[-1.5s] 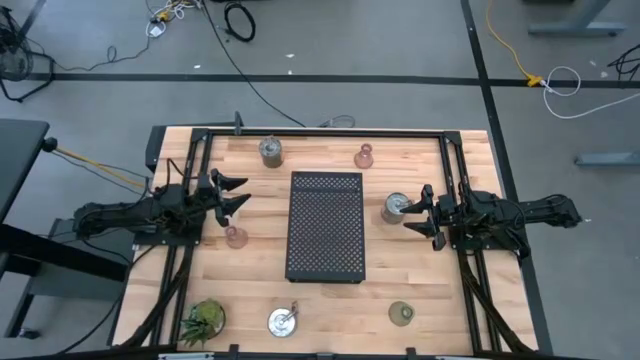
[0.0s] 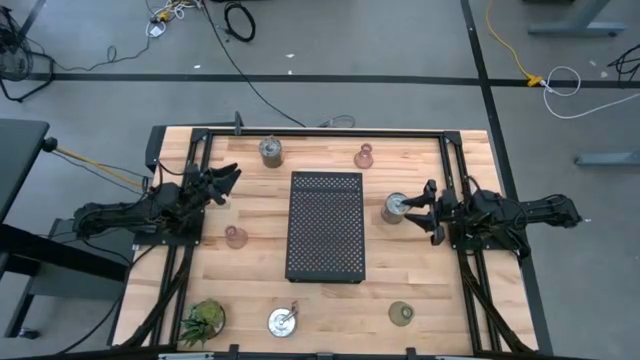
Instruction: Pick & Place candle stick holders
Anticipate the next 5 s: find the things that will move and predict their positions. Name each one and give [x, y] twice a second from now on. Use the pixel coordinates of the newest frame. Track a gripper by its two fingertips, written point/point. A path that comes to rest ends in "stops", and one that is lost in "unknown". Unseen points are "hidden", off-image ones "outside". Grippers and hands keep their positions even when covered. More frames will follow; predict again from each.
robot's right gripper: [403, 215]/[401, 203] [408, 202]/[405, 194] [411, 159]/[417, 154] [376, 136]/[386, 133] [362, 141]/[376, 138] [360, 147]/[377, 143] [356, 152]/[373, 148] [355, 153]/[372, 149] [358, 151]/[371, 148] [362, 150]/[370, 148] [360, 127]/[368, 123]

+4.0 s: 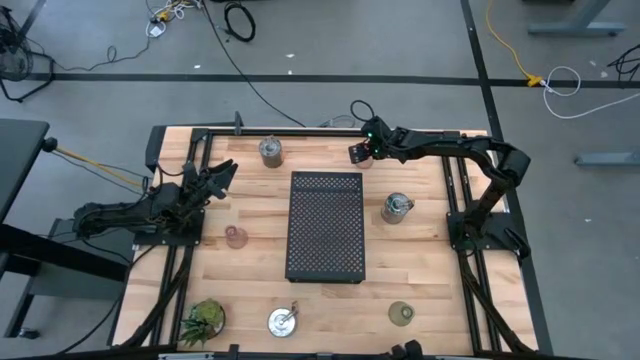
pink glass candlestick holder: [364, 157] [359, 158] [355, 160] [350, 161] [346, 185] [345, 193] [345, 190] stops
robot's right gripper: [358, 151]/[371, 148] [362, 150]/[370, 148] [360, 127]/[368, 123] [347, 154]/[355, 148] [341, 180]/[349, 172] [341, 184]/[349, 177] [342, 176]/[351, 169] [338, 180]/[346, 174] stops

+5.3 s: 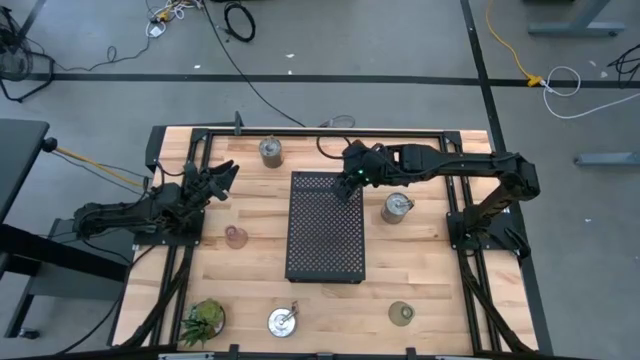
robot's right gripper: [337, 176]/[350, 164] [356, 161]/[370, 150] [389, 207]/[403, 197] [403, 267]/[416, 255] [410, 238]/[424, 224] [401, 215]/[414, 204] [389, 205]/[401, 194] [387, 203]/[403, 190] [397, 198]/[418, 184] [392, 202]/[412, 187] [389, 211]/[408, 194]

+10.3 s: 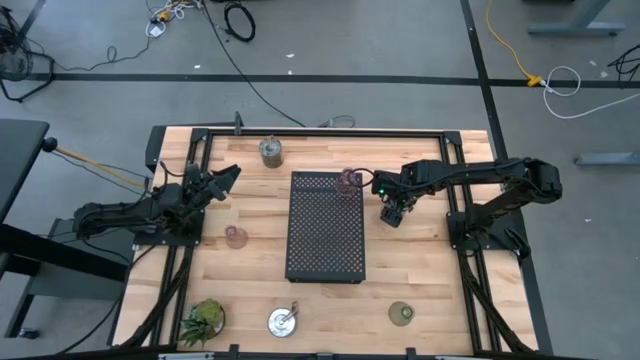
gray glass candlestick holder: [396, 208] [396, 208] [393, 207] [390, 207] [388, 207] [388, 207] [392, 204] [385, 203] [364, 212] [326, 213] [310, 197]
robot's right gripper: [389, 213]/[401, 192] [391, 213]/[404, 192] [396, 220]/[408, 200] [390, 217]/[402, 197] [382, 214]/[395, 195] [383, 212]/[394, 196] [389, 210]/[399, 193] [394, 199]/[405, 179] [370, 218]/[379, 197] [329, 223]/[337, 202] [316, 203]/[326, 181]

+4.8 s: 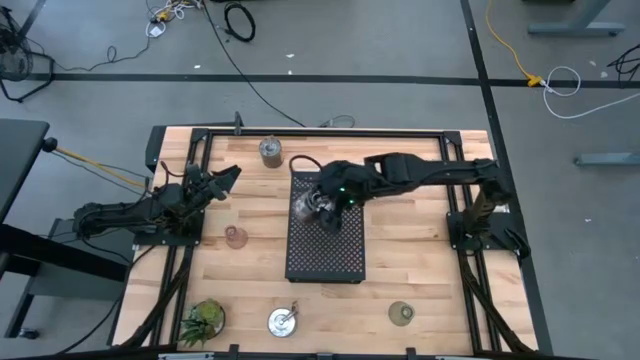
gray glass candlestick holder: [309, 205] [311, 184] [311, 181] stops
robot's right gripper: [314, 212]/[323, 190] [315, 191]/[326, 171] [313, 187]/[324, 167] [314, 185]/[325, 166] [315, 187]/[326, 167] [314, 189]/[325, 168] [310, 188]/[321, 166] [310, 187]/[321, 166] [310, 187]/[323, 166] [311, 185]/[324, 162] [310, 177]/[324, 153]

